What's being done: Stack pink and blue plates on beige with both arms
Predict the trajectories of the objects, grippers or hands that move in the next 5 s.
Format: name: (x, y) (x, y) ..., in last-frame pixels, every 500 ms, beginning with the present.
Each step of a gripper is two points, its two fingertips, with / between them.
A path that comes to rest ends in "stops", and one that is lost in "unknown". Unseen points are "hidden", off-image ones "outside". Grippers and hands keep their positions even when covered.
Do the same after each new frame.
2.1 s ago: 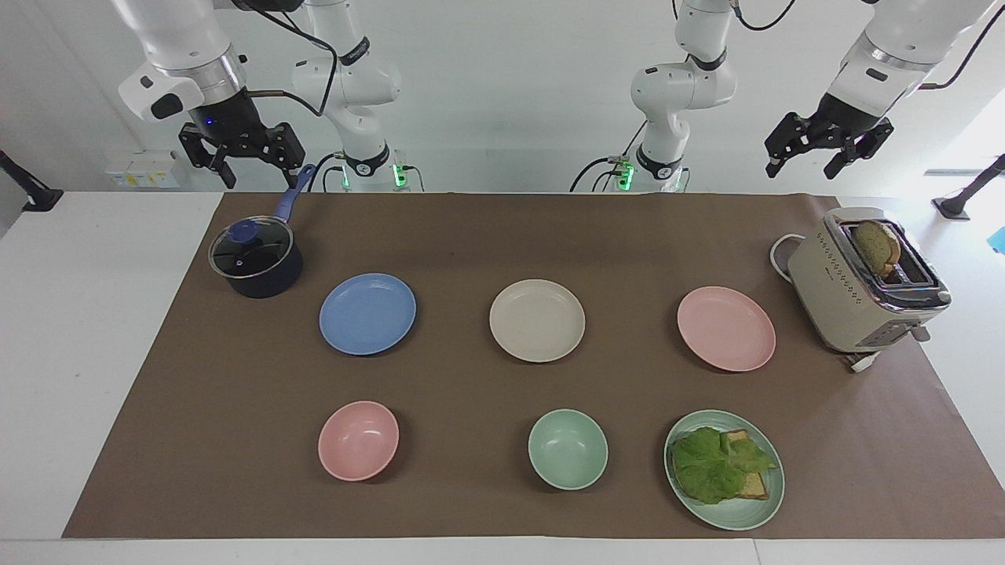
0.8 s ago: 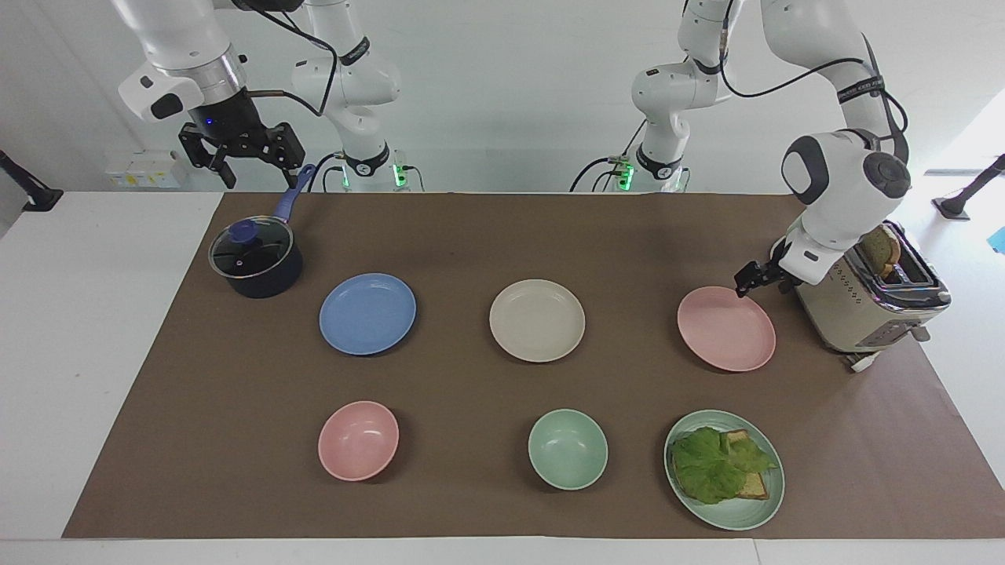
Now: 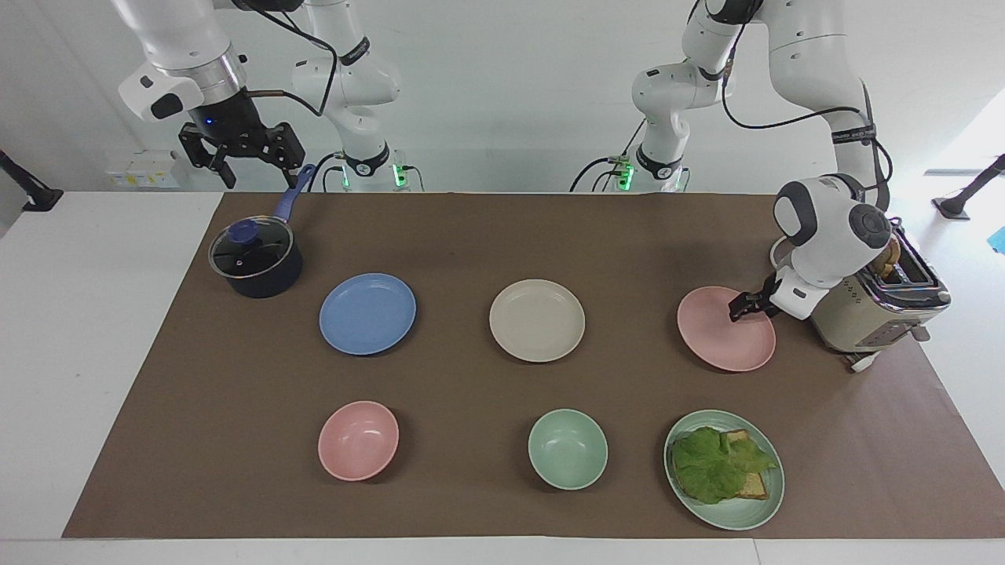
pink plate: (726, 328) (717, 325) (708, 309) (657, 304) (585, 310) (544, 317) (547, 323) (538, 319) stops
robot's left gripper: (736, 319)/(770, 314) (750, 317)/(756, 317) (756, 292)/(758, 292) (702, 289)/(704, 289) (623, 293)/(624, 293) (584, 299)/(586, 299) (585, 305)/(588, 305) (573, 305)/(600, 300) (669, 300)/(708, 294) (772, 257)/(820, 254) (787, 210)/(842, 209)

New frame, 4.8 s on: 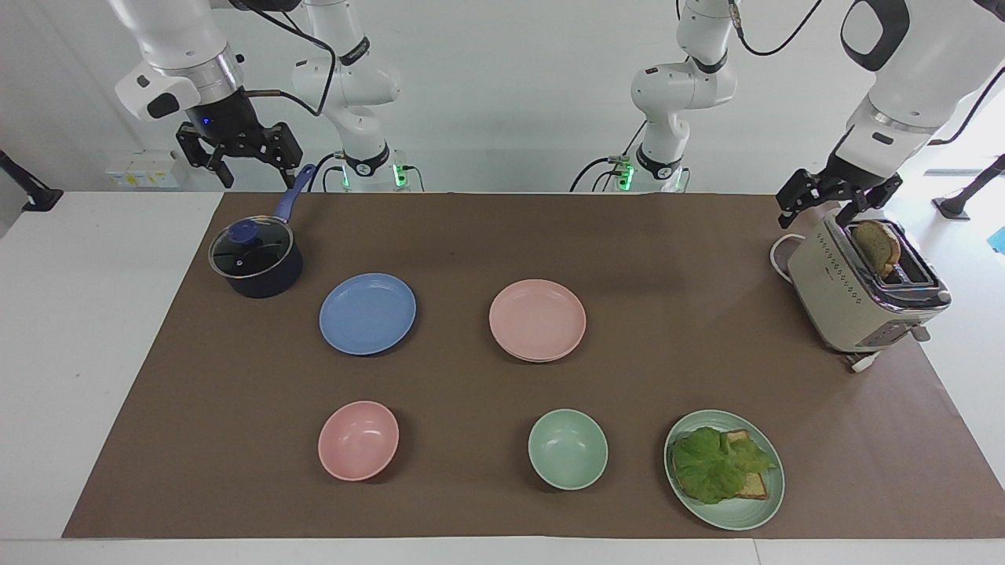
blue plate: (367, 314) (367, 314) (367, 314) (367, 314) (367, 314) (361, 311) (357, 312) (371, 295) (425, 289) (513, 295) (537, 305)
robot's left gripper: (787, 223)/(840, 221) (782, 201)/(839, 201) (793, 201)/(849, 199) stops
robot's right gripper: (231, 183)/(289, 184) (223, 201)/(281, 199) (264, 281)/(313, 278) (284, 313)/(327, 309) (292, 312)/(327, 308) (312, 313)/(318, 312) (307, 312)/(309, 312) (307, 294)/(309, 294) (368, 289)/(370, 288) (460, 291)/(462, 291) (488, 300)/(490, 300)

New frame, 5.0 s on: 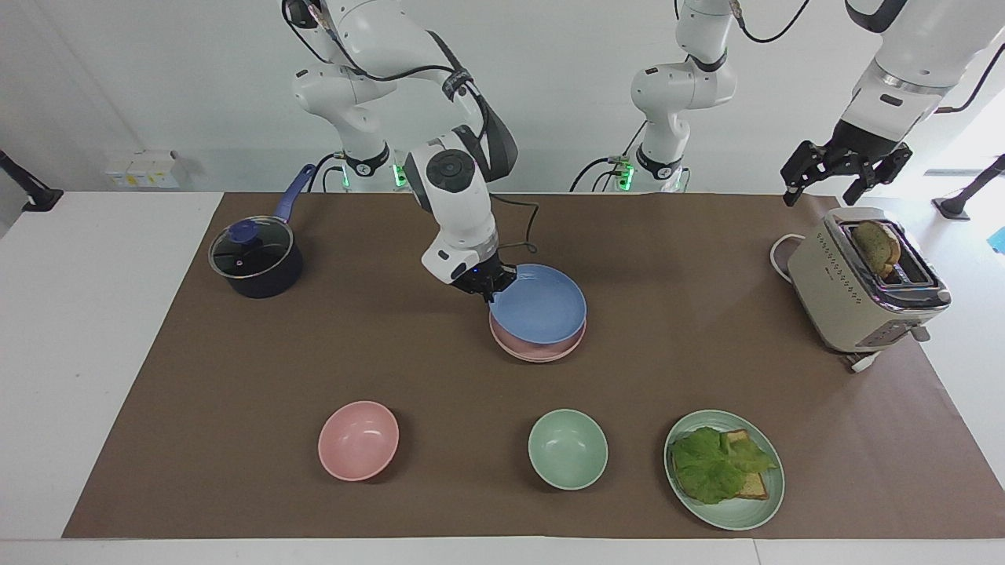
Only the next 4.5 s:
robot's right gripper: (487, 299)/(489, 299) (486, 304)/(488, 303) (476, 308)/(492, 307) (415, 308)/(462, 307) (333, 267)/(384, 272) (286, 212)/(340, 219) (236, 185)/(289, 195) (205, 181)/(261, 186) (210, 185)/(266, 189) (216, 188)/(274, 189)

